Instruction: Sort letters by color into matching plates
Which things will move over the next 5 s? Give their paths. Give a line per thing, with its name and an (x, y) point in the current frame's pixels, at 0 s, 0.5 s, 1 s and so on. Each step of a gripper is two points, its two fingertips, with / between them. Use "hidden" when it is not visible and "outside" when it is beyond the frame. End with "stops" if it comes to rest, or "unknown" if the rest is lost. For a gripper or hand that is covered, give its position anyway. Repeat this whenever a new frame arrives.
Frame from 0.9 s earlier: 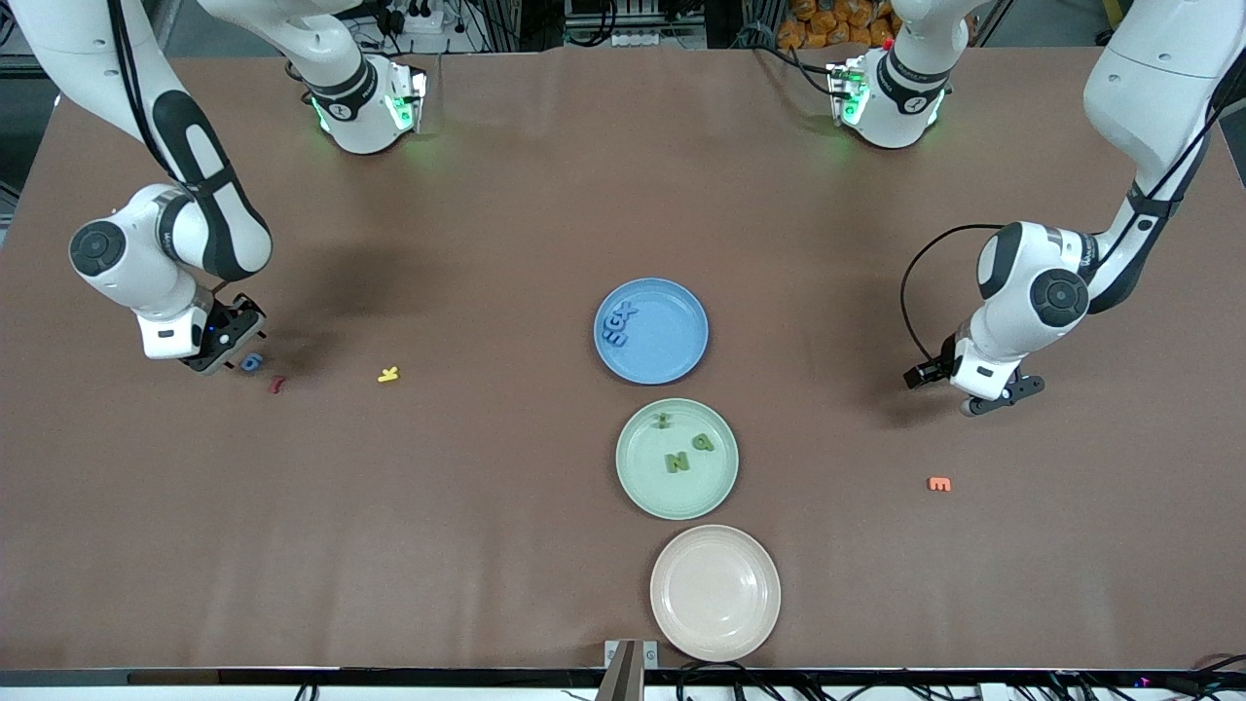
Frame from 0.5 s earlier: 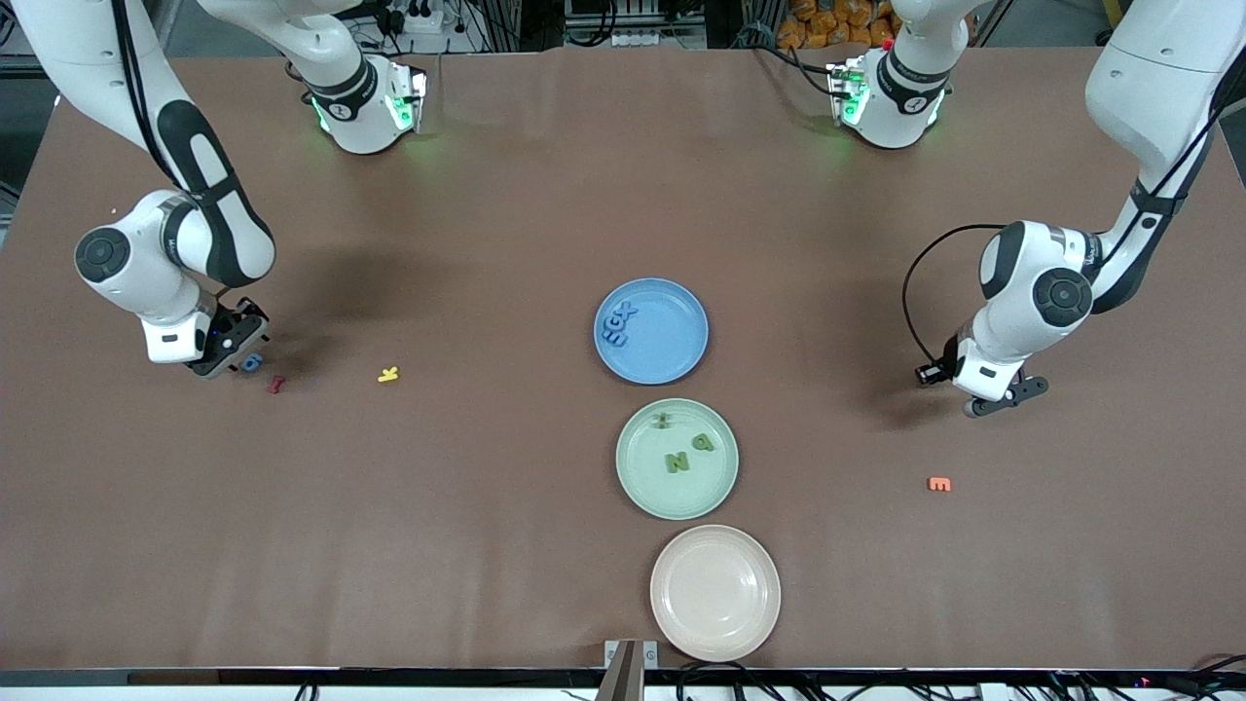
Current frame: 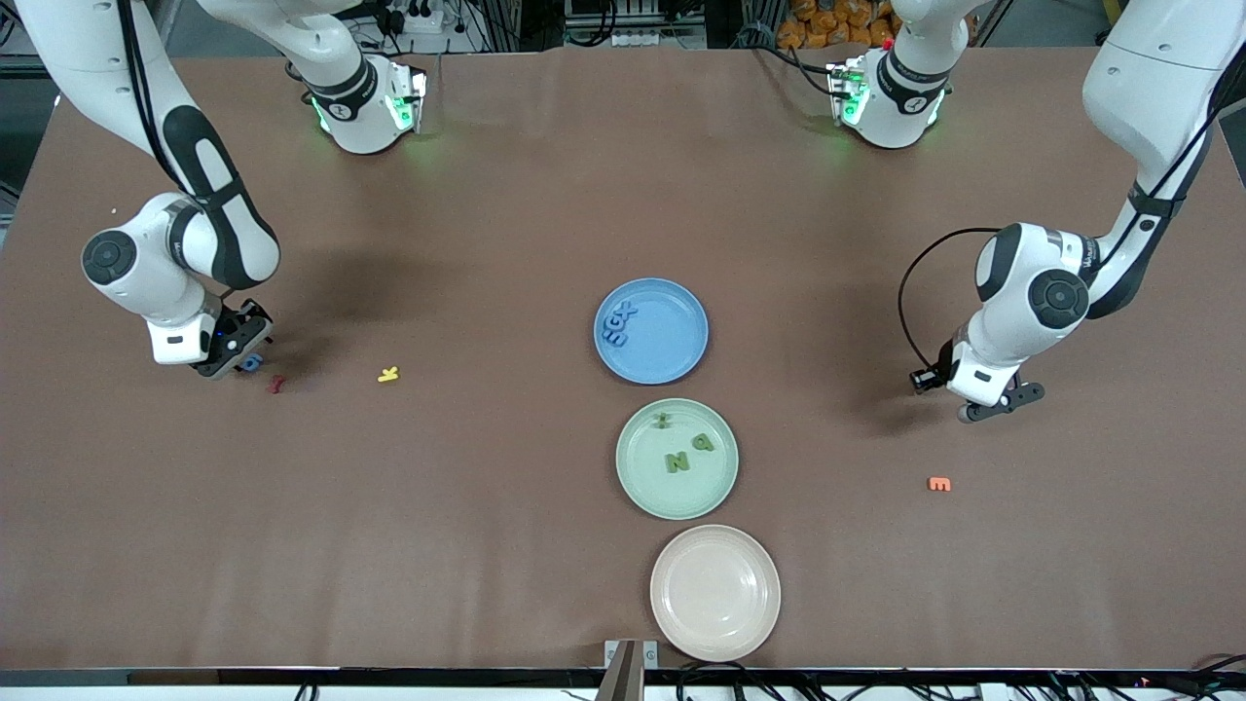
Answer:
small blue letter: (251, 362) (251, 362) (255, 361) (253, 364) (247, 370) (251, 374) (289, 380) hidden hidden hidden hidden
robot's left gripper: (919, 389)/(936, 383) (895, 411)/(913, 404) (826, 423)/(844, 416) (739, 424)/(757, 417) (704, 426)/(722, 418) (685, 428)/(708, 417) (691, 438)/(737, 418) (777, 447)/(828, 430) (817, 425)/(868, 405) (870, 375)/(924, 361) (939, 346)/(1000, 331)
robot's right gripper: (237, 366)/(265, 340) (238, 366)/(265, 341) (244, 364)/(262, 346) (242, 369)/(257, 356) (239, 375)/(253, 360) (240, 378)/(256, 363) (282, 382)/(299, 369) (372, 369)/(391, 360) (473, 335)/(492, 328) (547, 313)/(567, 311) (614, 299)/(634, 298)

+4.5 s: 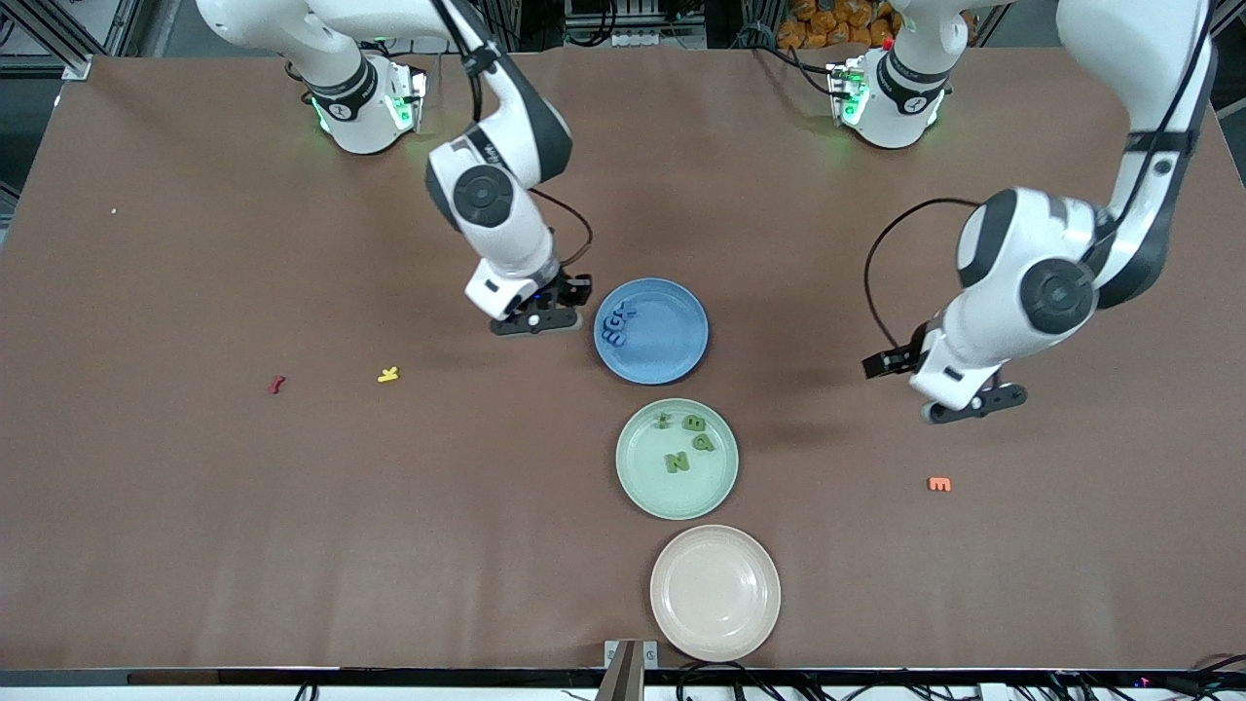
robot's left gripper: (873, 374)/(927, 360) (943, 345)/(1004, 330) (1032, 326)/(1104, 313) (1052, 293)/(1133, 294) (1032, 270)/(1116, 275) (1035, 267)/(1119, 272) stops
robot's right gripper: (550, 313)/(570, 310) (616, 299)/(635, 299) (631, 305)/(660, 307) (621, 310)/(673, 314) (591, 302)/(648, 309) (518, 286)/(580, 292) (332, 246)/(399, 252) (180, 233)/(250, 241) (118, 228)/(197, 233) (88, 219)/(173, 213) (58, 221)/(148, 217)

